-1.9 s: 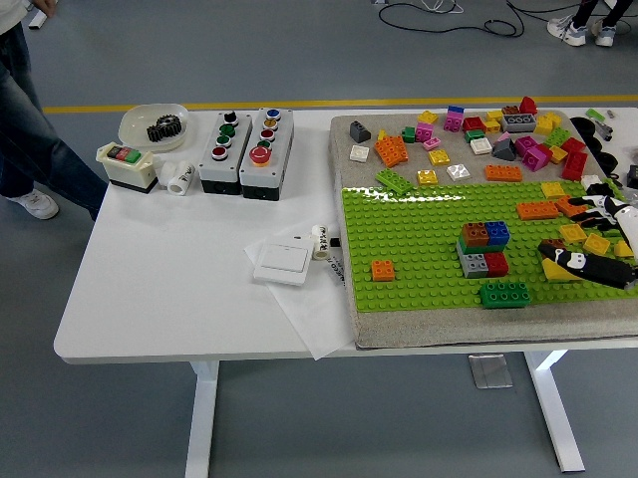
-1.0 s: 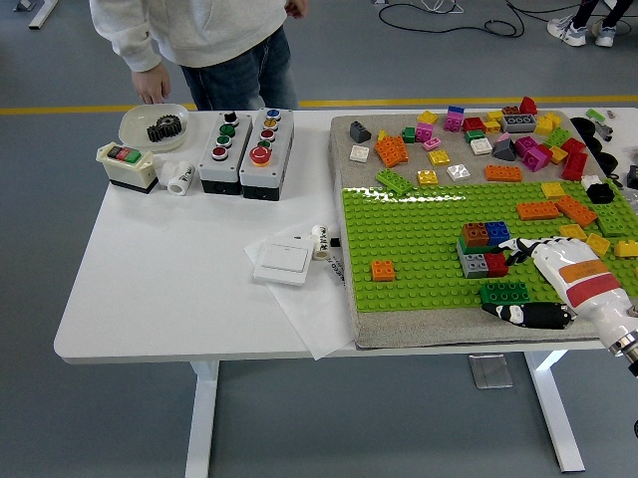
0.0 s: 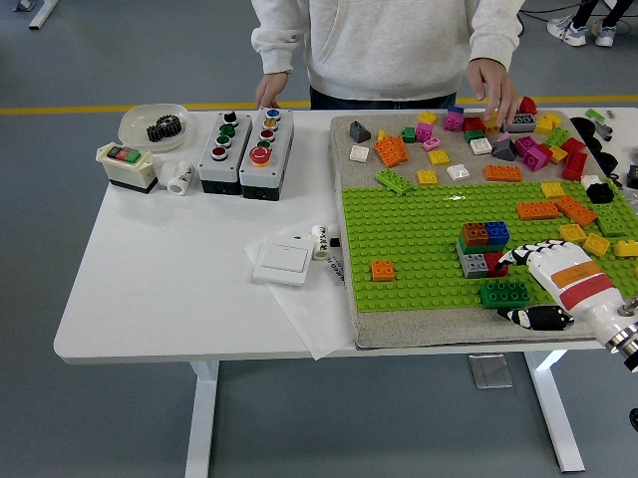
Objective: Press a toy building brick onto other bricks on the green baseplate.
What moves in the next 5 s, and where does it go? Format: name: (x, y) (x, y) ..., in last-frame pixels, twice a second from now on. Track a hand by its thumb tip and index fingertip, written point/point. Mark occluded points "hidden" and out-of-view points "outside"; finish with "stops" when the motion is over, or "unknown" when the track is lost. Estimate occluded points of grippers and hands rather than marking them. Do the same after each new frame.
white five-fingered robot hand: (497, 312)/(495, 268) (496, 307)/(495, 274) (498, 310)/(496, 278) (497, 306)/(498, 280) stops
human hand on the right: (480, 99)/(487, 119) (450, 159)/(461, 181) (451, 164)/(460, 188) stops

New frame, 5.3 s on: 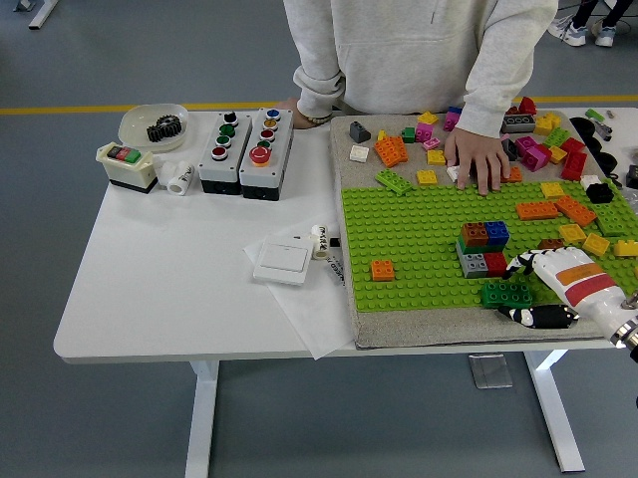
dark green 2x4 brick: (506, 295) (506, 295) (506, 295) (506, 293) (505, 290) (502, 282) (500, 266) (495, 260) (494, 253) (505, 229) (504, 216)
white five-fingered robot hand: (498, 309)/(503, 278) (495, 311)/(501, 279) (494, 310)/(503, 282) (494, 305)/(504, 281) (494, 299)/(504, 277) (493, 291)/(503, 270) (491, 277)/(502, 255) (489, 272)/(497, 248) (489, 266)/(496, 241) (500, 240)/(507, 218) (499, 227)/(505, 204)

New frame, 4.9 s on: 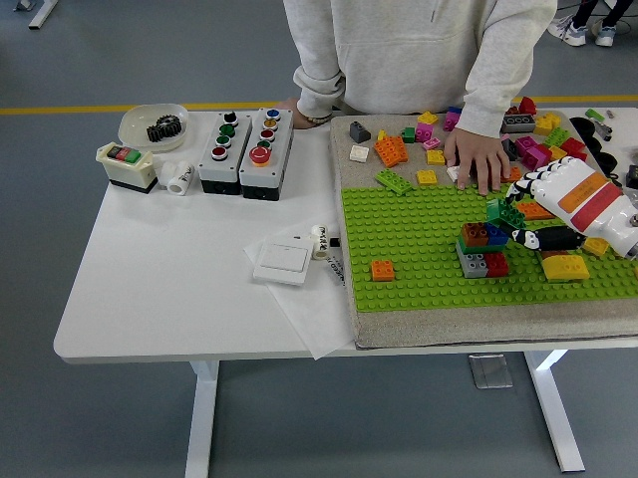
dark green 2x4 brick: (505, 215) (496, 219) (499, 219) (492, 224) (493, 229) (493, 229) (496, 221) (491, 220) (486, 221) (486, 217) (487, 225)
white five-fingered robot hand: (500, 226)/(507, 203) (491, 231)/(497, 209) (494, 231)/(499, 208) (485, 235)/(490, 213) (484, 240)/(489, 218) (484, 242)/(487, 218) (487, 234)/(490, 210) (482, 233)/(484, 209) (477, 234)/(479, 209) (477, 230)/(480, 205) (477, 238)/(480, 213)

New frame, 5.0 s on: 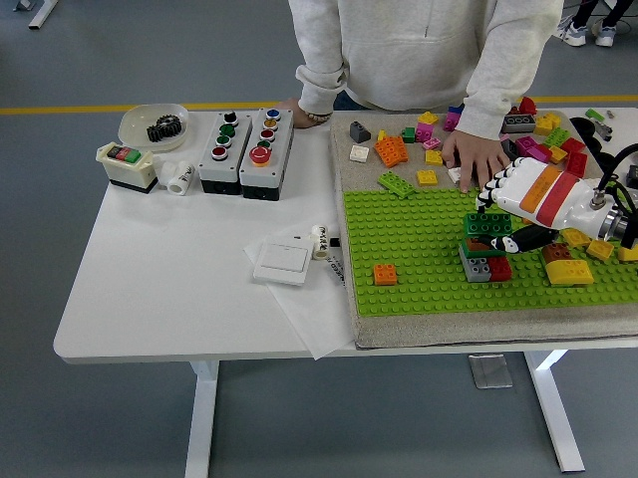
white five-fingered robot hand: (477, 238)/(480, 213) (485, 241)/(485, 217) (490, 245)/(490, 219) (491, 243)/(491, 219) (491, 242)/(492, 218) (491, 242)/(491, 218) (490, 242)/(490, 218) (490, 240)/(491, 216) (491, 241)/(490, 215) (491, 255)/(486, 223) (497, 254)/(493, 221)

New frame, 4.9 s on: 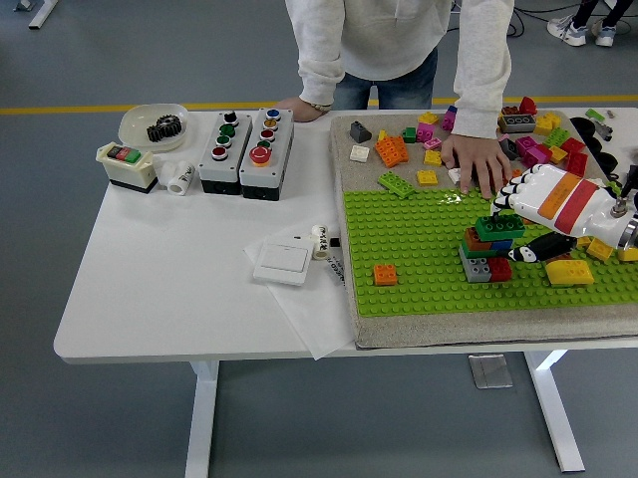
white five-fingered robot hand: (497, 253)/(494, 221) (494, 257)/(489, 223) (492, 258)/(486, 223) (492, 257)/(486, 222) (491, 258)/(485, 223) (488, 261)/(481, 224) (490, 262)/(482, 226) (497, 250)/(491, 214) (507, 205)/(508, 166) (550, 132)/(554, 130) (601, 106)/(610, 71)
human hand on the left: (279, 108)/(269, 115) (279, 108)/(269, 115) (279, 108)/(269, 115) (279, 108)/(269, 115) (279, 108)/(269, 115) (279, 108)/(269, 115) (279, 108)/(269, 115) (279, 108)/(269, 115) (279, 108)/(269, 115) (234, 49)/(240, 67) outside
human hand on the right: (450, 166)/(464, 192) (450, 166)/(464, 192) (450, 166)/(464, 192) (450, 166)/(464, 192) (450, 166)/(464, 192) (450, 166)/(464, 192) (450, 167)/(464, 193) (450, 166)/(464, 192) (450, 166)/(464, 192) (484, 145)/(484, 161) (480, 34)/(494, 33)

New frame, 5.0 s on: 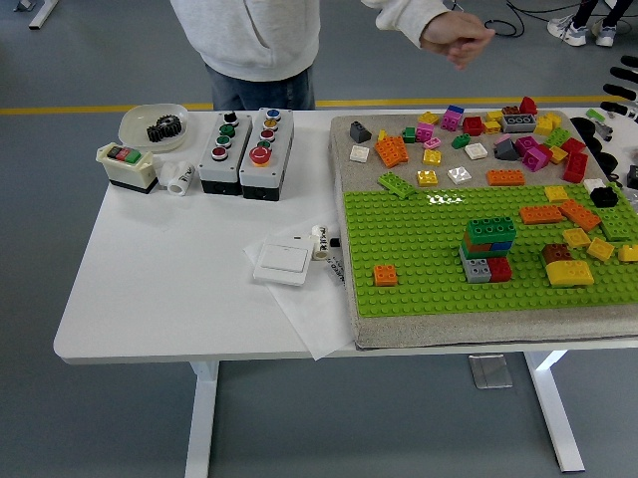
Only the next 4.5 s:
human hand on the right: (480, 34)/(494, 33) (20, 33)/(32, 35) outside outside outside outside outside outside outside outside

